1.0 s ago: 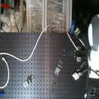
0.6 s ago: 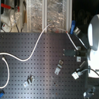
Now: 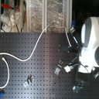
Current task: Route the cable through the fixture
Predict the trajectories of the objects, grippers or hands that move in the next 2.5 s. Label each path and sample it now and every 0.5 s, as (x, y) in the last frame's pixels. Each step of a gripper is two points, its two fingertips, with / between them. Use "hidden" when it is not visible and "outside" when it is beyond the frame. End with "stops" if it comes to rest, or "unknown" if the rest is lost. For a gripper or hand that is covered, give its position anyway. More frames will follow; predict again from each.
robot gripper: (71, 49)/(73, 49) (67, 48)/(69, 49) (67, 49)/(69, 50) (66, 49)/(68, 50) (66, 49)/(68, 50) (65, 50)/(67, 51)

